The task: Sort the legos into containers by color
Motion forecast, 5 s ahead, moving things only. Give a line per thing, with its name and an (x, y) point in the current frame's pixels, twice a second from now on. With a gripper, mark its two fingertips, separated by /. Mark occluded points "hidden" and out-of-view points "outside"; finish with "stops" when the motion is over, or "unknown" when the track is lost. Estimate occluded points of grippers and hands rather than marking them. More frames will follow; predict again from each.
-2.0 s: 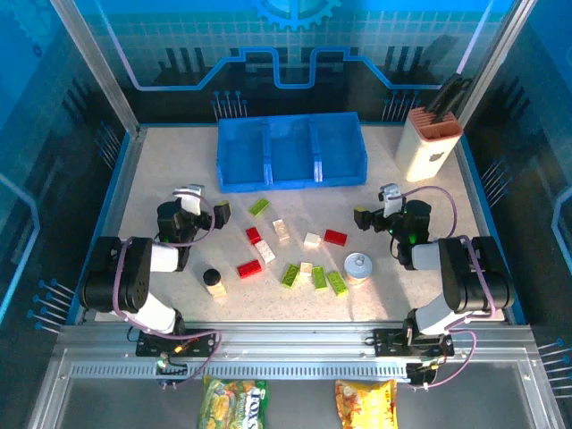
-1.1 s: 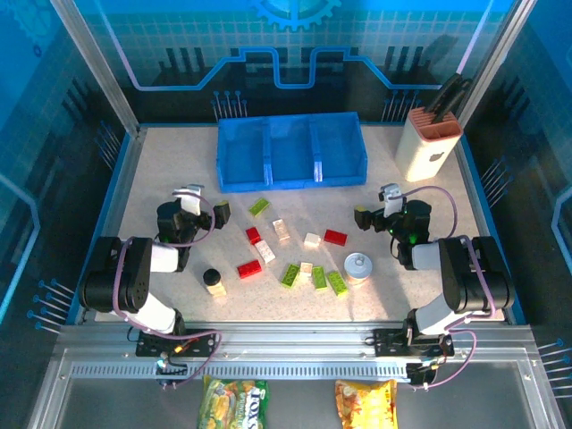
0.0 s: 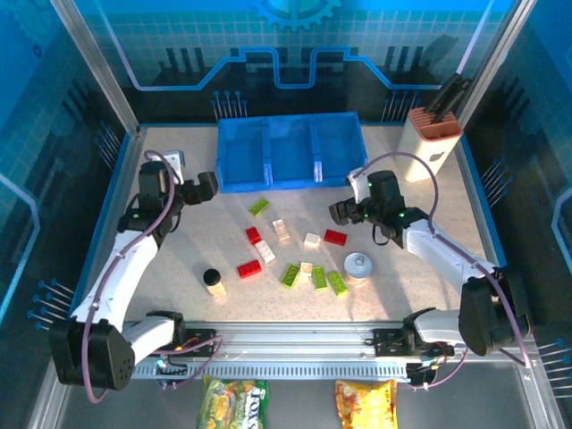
red lego brick: (335, 237) (335, 237) hidden (335, 237) (337, 239) (336, 237) (339, 212) (337, 169) (337, 164) (344, 173) (353, 178)
blue three-compartment tray: (291, 153) (291, 153) (291, 153) (291, 153) (291, 153) (291, 153) (291, 153) (291, 153) (291, 153) (295, 156) (304, 162)
robot's left gripper: (179, 183)/(210, 178) (188, 196)/(219, 195) stops
robot's right gripper: (335, 206)/(359, 195) (326, 230)/(347, 217) (334, 241)/(349, 225) (331, 245)/(343, 231) (333, 243)/(341, 235) (334, 241)/(339, 235) (334, 212)/(341, 209) (333, 170)/(340, 168) (333, 166)/(339, 165) (339, 179)/(346, 178) (350, 188)/(356, 186)

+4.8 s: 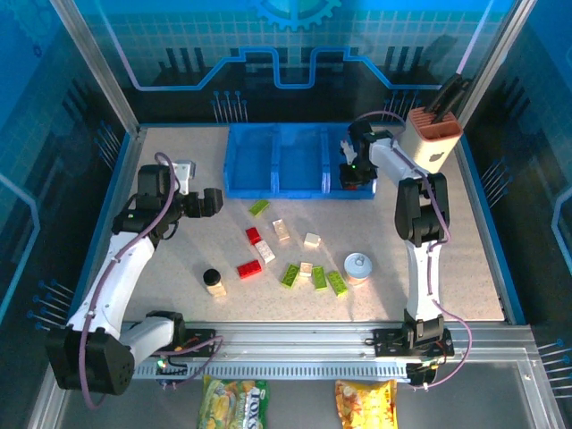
robot's right gripper: (346, 186)/(352, 185) (353, 176)/(360, 175) (347, 175)/(353, 174) (344, 174)/(355, 174) (345, 166)/(357, 165) (342, 197)/(356, 195) (312, 225)/(325, 221) (293, 255)/(308, 253) (285, 278)/(303, 279) (282, 281)/(298, 284) (283, 283)/(295, 284)

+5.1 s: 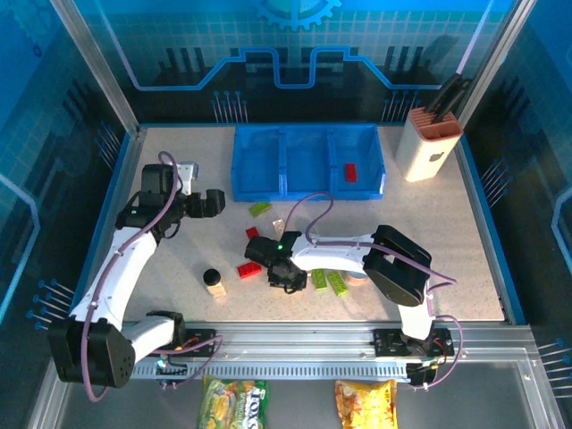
robot's left gripper: (190, 197)/(220, 198) (190, 197)/(220, 198) (190, 197)/(220, 197) (190, 197)/(220, 197) (189, 197)/(220, 197) (189, 197)/(220, 197) (189, 197)/(220, 197) (189, 197)/(220, 197) (187, 201)/(218, 199) (214, 214)/(240, 211) (242, 238)/(268, 233)
robot's right gripper: (282, 282)/(294, 284) (284, 280)/(294, 280) (286, 269)/(295, 267) (298, 232)/(309, 231) (304, 197)/(313, 196) (302, 180)/(310, 180) (301, 183)/(310, 182) (298, 179)/(311, 178) (300, 170)/(314, 169) (313, 190)/(328, 189) (323, 202)/(338, 201)

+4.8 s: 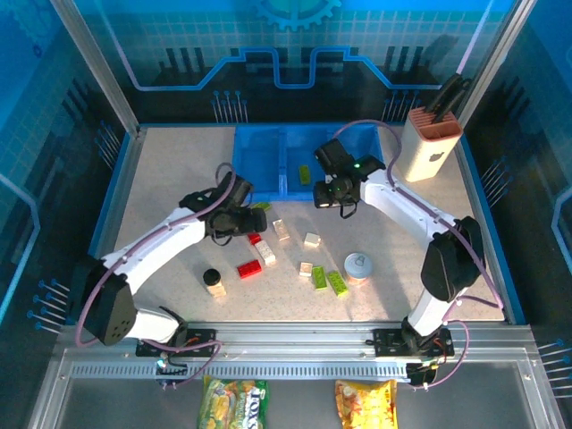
white lego brick: (265, 252) (265, 252) (265, 252) (267, 253) (267, 253) hidden hidden hidden hidden (261, 174) (261, 174)
robot's left gripper: (233, 229)/(259, 225) (248, 247)/(272, 241) (256, 258)/(274, 253) (258, 259)/(272, 255) (259, 258)/(269, 256) (263, 253)/(273, 252) (263, 230)/(273, 230) (252, 190)/(261, 190) (255, 169)/(264, 170) (256, 179)/(264, 180) (256, 177)/(266, 178)
robot's right gripper: (321, 201)/(336, 199) (325, 199)/(339, 198) (330, 203)/(344, 201) (330, 204)/(344, 203) (331, 203)/(345, 201) (333, 203)/(347, 202) (339, 216)/(353, 215) (340, 225)/(354, 224) stops

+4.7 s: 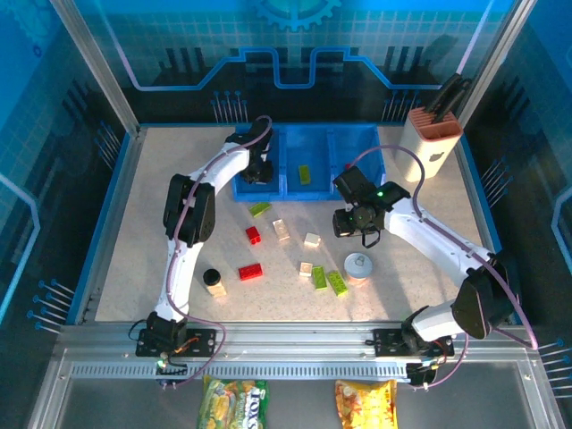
green lego brick: (337, 282) (337, 282) (337, 282) (337, 282) (337, 282) (337, 282) (337, 282) (337, 282) (336, 278) (334, 268) (331, 258)
robot's left gripper: (256, 180)/(265, 180) (255, 176)/(266, 177) (255, 174)/(266, 174) (246, 171)/(259, 172) (230, 198)/(244, 199) (220, 210)/(234, 210) stops
robot's right gripper: (341, 229)/(355, 227) (341, 229)/(356, 227) (341, 229)/(356, 227) (332, 236)/(347, 233) (320, 259)/(334, 254) (326, 278)/(340, 273) (326, 282)/(340, 276) (330, 281)/(344, 275) (330, 282)/(342, 277) (332, 280)/(341, 276) (326, 259)/(336, 255)

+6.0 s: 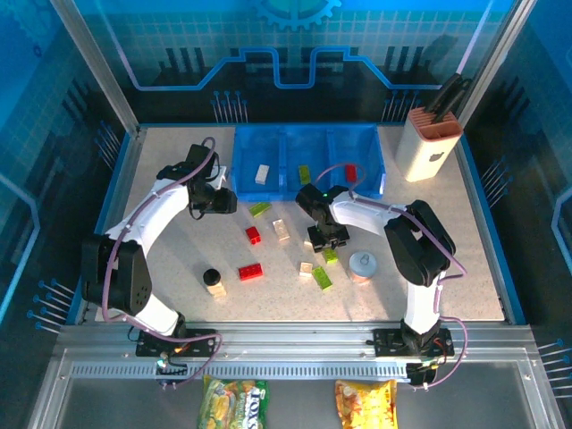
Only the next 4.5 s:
green lego brick: (304, 174) (304, 174) (304, 174) hidden (305, 174) (311, 173) (316, 172) hidden hidden hidden
green lego brick: (329, 253) (329, 248) (316, 208) (307, 181) (299, 174) (297, 176) stops
robot's left gripper: (220, 208)/(232, 208) (220, 208)/(232, 208) (220, 207)/(233, 207) (221, 206)/(233, 206) (221, 207)/(233, 207) (221, 207)/(234, 207) (222, 207)/(234, 207) (223, 207)/(235, 207) (231, 213)/(244, 213) (240, 227)/(258, 224)
robot's right gripper: (322, 249)/(334, 246) (323, 244)/(333, 242) (309, 203)/(319, 202) (304, 176)/(313, 176) (291, 169)/(299, 169) (292, 173)/(302, 174) (295, 166)/(306, 166) (303, 185)/(315, 184) (308, 209)/(320, 207) (318, 219)/(331, 217)

